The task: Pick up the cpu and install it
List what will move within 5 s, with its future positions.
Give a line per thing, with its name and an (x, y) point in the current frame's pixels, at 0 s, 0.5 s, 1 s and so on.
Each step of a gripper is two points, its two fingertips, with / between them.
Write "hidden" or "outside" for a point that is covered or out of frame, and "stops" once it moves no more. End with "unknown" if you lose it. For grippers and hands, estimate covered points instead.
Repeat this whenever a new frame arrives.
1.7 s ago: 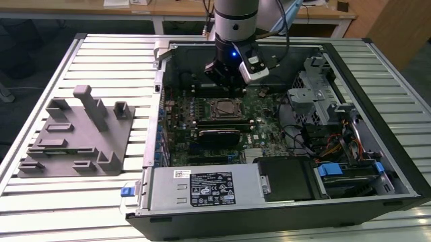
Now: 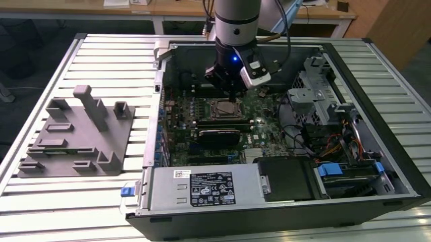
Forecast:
gripper: (232, 100)/(231, 100) (232, 101)/(232, 101) (232, 103)/(232, 103) (232, 105)/(232, 105) (232, 107)/(232, 107) (231, 108)/(231, 108) (231, 109)/(230, 109) (228, 109)/(228, 109) (226, 110)/(226, 110) stops

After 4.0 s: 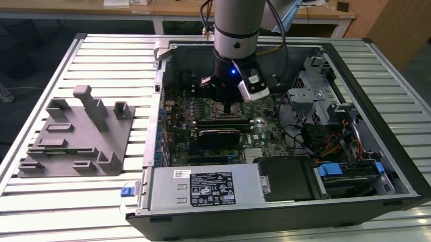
gripper: (226, 110)/(226, 110) (226, 111)/(226, 111) (224, 112)/(224, 112) (222, 112)/(222, 112) (222, 114)/(221, 114) (222, 115)/(221, 115) (221, 114)/(221, 114) (220, 115)/(220, 115) stops

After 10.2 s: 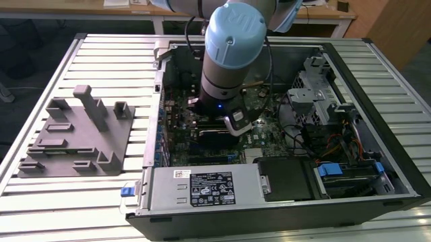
gripper: (211, 118)/(211, 118) (210, 117)/(210, 117) (209, 117)/(209, 117) (209, 117)/(209, 117) (209, 116)/(209, 116) (210, 115)/(209, 115) (210, 113)/(210, 113) (211, 114)/(210, 114) (211, 115)/(211, 115) (215, 114)/(215, 114) (221, 113)/(221, 113)

